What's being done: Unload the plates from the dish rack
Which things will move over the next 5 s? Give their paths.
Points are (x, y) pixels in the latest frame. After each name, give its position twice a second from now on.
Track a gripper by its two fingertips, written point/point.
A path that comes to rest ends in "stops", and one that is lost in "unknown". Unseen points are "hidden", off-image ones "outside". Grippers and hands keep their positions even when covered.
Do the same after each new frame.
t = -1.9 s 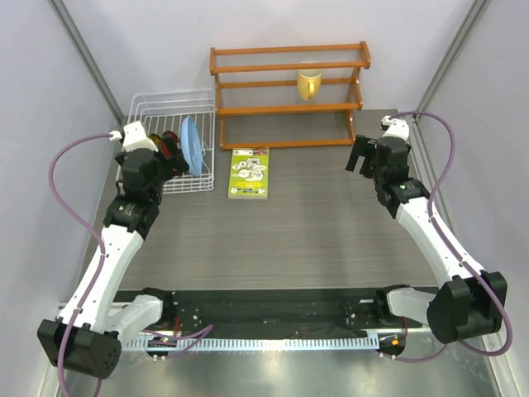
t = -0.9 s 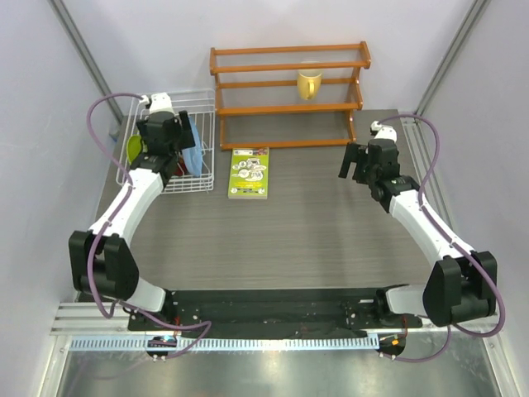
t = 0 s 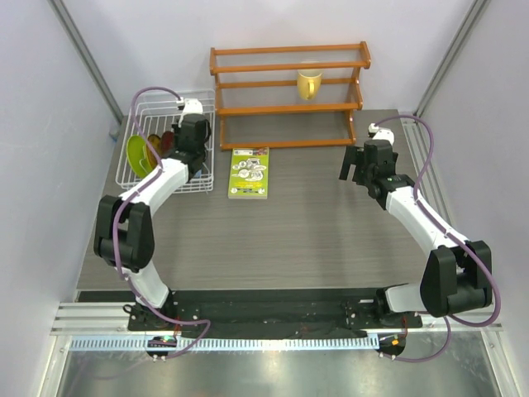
light blue plate: (191, 146) (194, 128) (229, 132) (263, 161) (276, 167) (326, 172) (319, 191) (317, 196) stops
red floral plate: (172, 153) (174, 154) (174, 154) (174, 154) (174, 154) (175, 154) (176, 155) (177, 156) (178, 156) hidden (193, 144)
robot's left gripper: (181, 140)/(181, 140) (182, 127)/(182, 127) (196, 125)/(196, 125) (237, 164)/(237, 164) (239, 166)/(246, 164) (183, 161)/(211, 152) (152, 164)/(179, 153) (157, 162)/(181, 153) (162, 157)/(173, 153) (169, 153)/(170, 153) (157, 135)/(158, 135)
robot's right gripper: (345, 170)/(374, 175) (347, 170)/(376, 175) (326, 161)/(351, 167) (293, 155)/(311, 160) (294, 168)/(295, 168) (347, 180)/(349, 181) (335, 197)/(342, 201) (349, 184)/(367, 190) (356, 174)/(376, 181) (357, 176)/(382, 184) (355, 175)/(382, 184)

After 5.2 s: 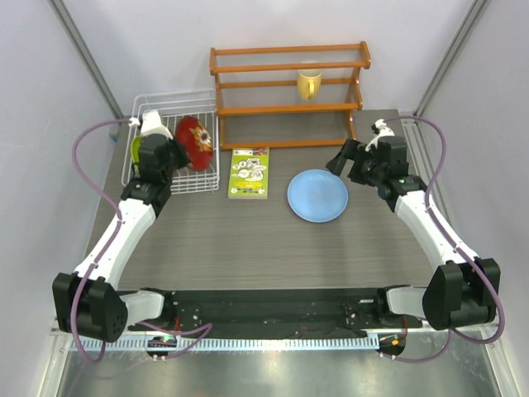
red floral plate: (193, 144) (246, 170) (261, 172) (280, 176) (311, 192) (318, 197) stops
robot's left gripper: (183, 147)/(184, 147) (233, 170)/(233, 170) (252, 175)/(252, 175) (241, 176)/(255, 171) (182, 167)/(207, 160) (160, 172)/(191, 164) (154, 173)/(185, 164) (136, 160)/(163, 150) (144, 150)/(163, 143) (152, 151)/(153, 151) (148, 144)/(148, 144)
robot's right gripper: (328, 165)/(351, 172) (283, 168)/(302, 173) (276, 169)/(285, 173) (307, 171)/(307, 171) (340, 190)/(341, 190) (327, 192)/(334, 196) (328, 187)/(349, 195) (338, 171)/(361, 178) (338, 177)/(357, 182) (339, 177)/(357, 182) (340, 176)/(362, 182)

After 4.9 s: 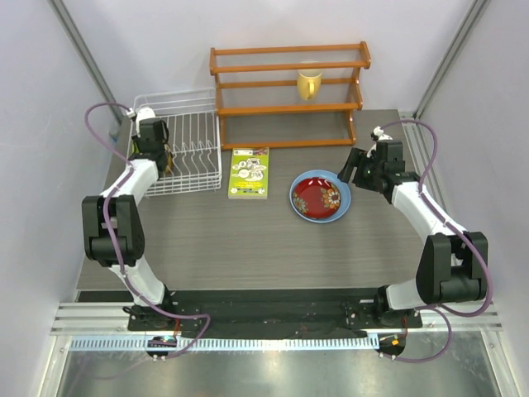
yellow patterned plate: (163, 154) (171, 136) (228, 167) (254, 170) (283, 173) (317, 190) (318, 198) stops
robot's left gripper: (151, 151)/(151, 151) (149, 129)/(149, 129) (216, 170)/(216, 170) (247, 168)/(247, 168) (234, 175)/(252, 169) (176, 169)/(205, 161) (142, 173)/(171, 160) (129, 170)/(156, 157) (124, 164)/(144, 153) (128, 162)/(140, 155) (135, 161)/(135, 161)
robot's right gripper: (339, 176)/(358, 181) (341, 172)/(364, 179) (294, 168)/(313, 171) (280, 164)/(294, 168) (302, 170)/(302, 171) (338, 187)/(338, 187) (325, 193)/(339, 199) (335, 185)/(357, 192) (340, 178)/(362, 183) stops

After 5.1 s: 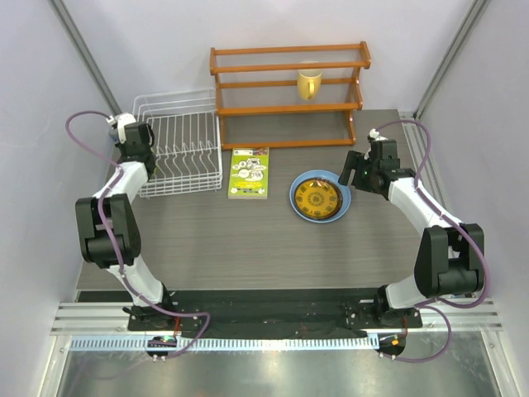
lime green plate: hidden (145, 118) (219, 155) (259, 168) (272, 175) (306, 173) (321, 192) (318, 195) stops
robot's left gripper: (133, 158)/(133, 158) (132, 131)/(132, 130) (206, 164)/(206, 164) (246, 173)/(246, 173) (253, 180)/(259, 177) (223, 179)/(243, 173) (182, 181)/(211, 173) (174, 181)/(205, 173) (177, 183)/(208, 177) (169, 175)/(200, 167) (162, 177)/(194, 169)
robot's right gripper: (340, 180)/(362, 186) (346, 173)/(371, 180) (308, 165)/(329, 169) (284, 168)/(302, 172) (291, 172)/(291, 172) (333, 172)/(333, 172) (340, 193)/(341, 193) (328, 191)/(344, 197) (339, 182)/(365, 189) (362, 184)/(390, 192) (368, 188)/(396, 195)

